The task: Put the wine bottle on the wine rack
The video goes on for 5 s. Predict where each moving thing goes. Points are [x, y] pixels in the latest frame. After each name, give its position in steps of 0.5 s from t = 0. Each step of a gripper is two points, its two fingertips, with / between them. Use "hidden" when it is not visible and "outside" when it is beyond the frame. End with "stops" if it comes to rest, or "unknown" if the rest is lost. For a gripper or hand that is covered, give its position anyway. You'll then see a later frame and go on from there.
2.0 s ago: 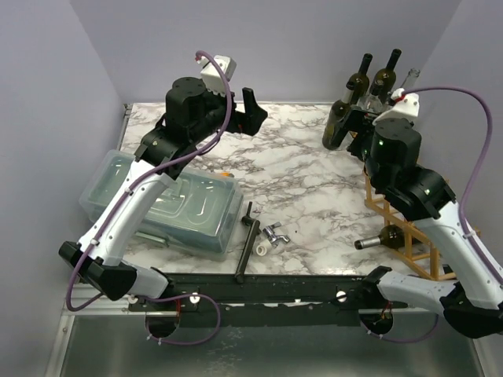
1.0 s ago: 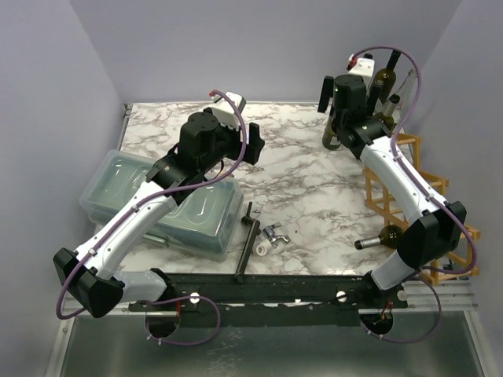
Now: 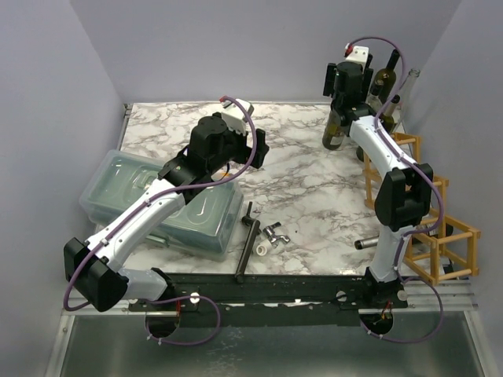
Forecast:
green wine bottle with white label: [338, 123] [337, 125] [334, 130] [329, 142] [331, 178] [330, 180] [330, 182] [337, 186] [347, 190] [359, 192] [367, 192]
robot's left gripper: [242, 135]/[269, 147] [243, 136]/[270, 148] [242, 136]/[269, 147] [230, 134]/[259, 140] [224, 137]/[253, 140] [220, 136]/[250, 139] stops
robot's right gripper: [336, 82]/[358, 86] [339, 88]/[353, 91] [332, 98]/[339, 98] [311, 114]/[317, 109] [301, 171]/[303, 163] [304, 189]/[304, 182] [305, 192]/[305, 184] [311, 199]/[311, 191] [314, 200]/[314, 193] [322, 205]/[321, 198] [330, 203]/[329, 196]

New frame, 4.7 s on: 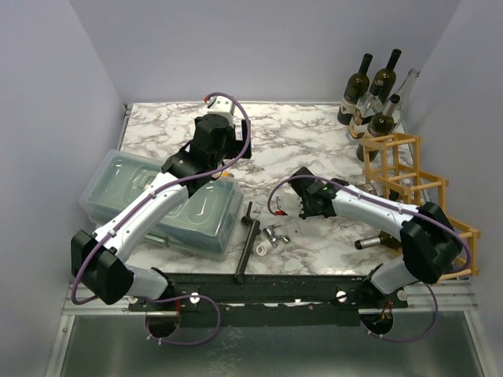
green wine bottle with white label: [364, 192] [369, 192] [373, 192] [377, 192] stops
robot's left gripper: [220, 138]/[249, 140] [221, 138]/[250, 141] [225, 140]/[253, 142] [226, 141]/[255, 143] [226, 141]/[255, 143] [226, 140]/[255, 142] [223, 138]/[252, 140] [218, 136]/[247, 137] [230, 116]/[258, 122] [227, 130]/[255, 142] [223, 124]/[252, 135]
robot's right gripper: [326, 204]/[325, 197] [333, 201]/[332, 194] [339, 199]/[338, 192] [346, 198]/[344, 191] [350, 197]/[349, 190] [355, 199]/[354, 193] [354, 205]/[351, 184] [329, 211]/[329, 185] [316, 187]/[337, 163] [301, 161]/[328, 144] [318, 108]/[351, 107]

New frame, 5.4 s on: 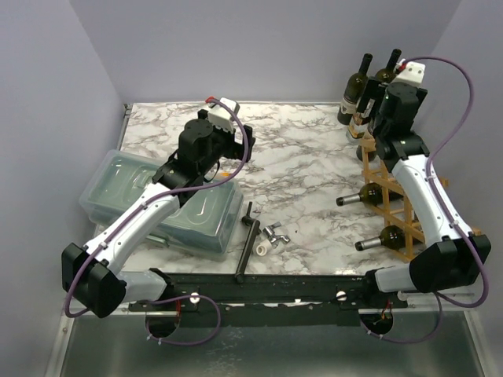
olive wine bottle with brown label: [377, 130] [377, 130] [377, 130] [377, 130] [377, 130] [369, 132] [359, 134] [341, 136] [323, 142] [320, 156] [325, 159]
robot's left gripper: [227, 127]/[255, 139] [233, 130]/[260, 142] [240, 133]/[266, 146] [240, 134]/[266, 146] [241, 134]/[266, 147] [240, 134]/[266, 147] [240, 134]/[266, 146] [240, 134]/[266, 147] [239, 135]/[265, 147] [221, 131]/[249, 136] [215, 129]/[244, 133]
robot's right gripper: [368, 95]/[399, 102] [376, 101]/[398, 108] [384, 103]/[402, 110] [381, 104]/[397, 110] [380, 105]/[393, 109] [384, 107]/[391, 109] [372, 106]/[379, 108] [358, 105]/[364, 106] [320, 111]/[326, 110] [309, 132]/[315, 126] [313, 156]/[317, 147]

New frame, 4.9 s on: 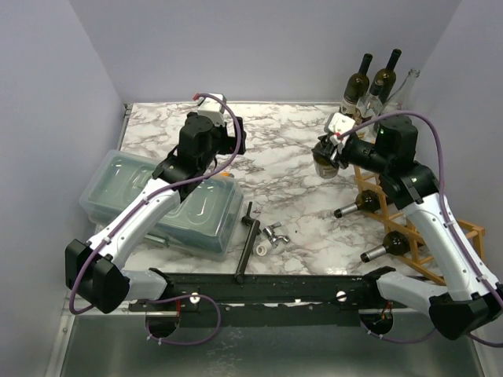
olive wine bottle with brown label: [325, 159] hidden hidden [350, 171] [353, 172] [356, 172] [361, 170] [369, 167] [372, 166] stops
robot's right gripper: [312, 148]/[316, 139] [314, 172]/[316, 163] [316, 177]/[317, 168] [315, 182]/[315, 173] [317, 184]/[316, 176] [320, 186]/[318, 179] [326, 184]/[324, 177] [331, 182]/[329, 175] [336, 180]/[334, 173] [340, 176]/[339, 168] [341, 177]/[340, 170]

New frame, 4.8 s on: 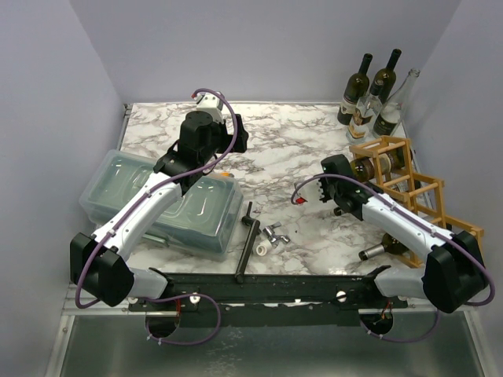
robot's left gripper: [220, 132]/[247, 134] [219, 132]/[247, 134] [210, 129]/[238, 129] [215, 135]/[242, 136] [227, 138]/[253, 141] [228, 138]/[254, 141] [233, 135]/[259, 139] [236, 132]/[262, 137] stops
robot's right gripper: [341, 177]/[340, 170] [340, 187]/[336, 167] [327, 192]/[326, 165] [321, 183]/[334, 154] [322, 147]/[352, 127] [323, 105]/[356, 102] [363, 80]/[392, 89] [361, 79]/[389, 87] [364, 86]/[390, 91] [364, 89]/[382, 93] [367, 87]/[382, 90]

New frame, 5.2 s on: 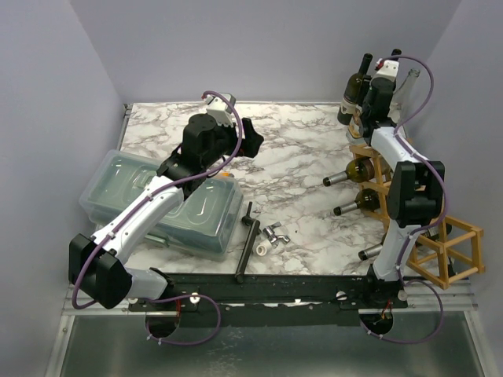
clear bottle with gold label: [363, 116] [361, 116] [354, 115] [341, 111] [366, 107] [400, 115] [419, 132] [421, 152] [416, 162] [413, 167] [410, 169]
robot's right gripper: [367, 90]/[379, 92] [367, 91]/[374, 92] [362, 90]/[369, 91] [354, 82]/[361, 82] [370, 68]/[378, 65] [411, 76]/[424, 73] [409, 105]/[419, 100] [381, 140]/[385, 133] [379, 162]/[382, 155] [379, 173]/[380, 165] [376, 180]/[376, 172]

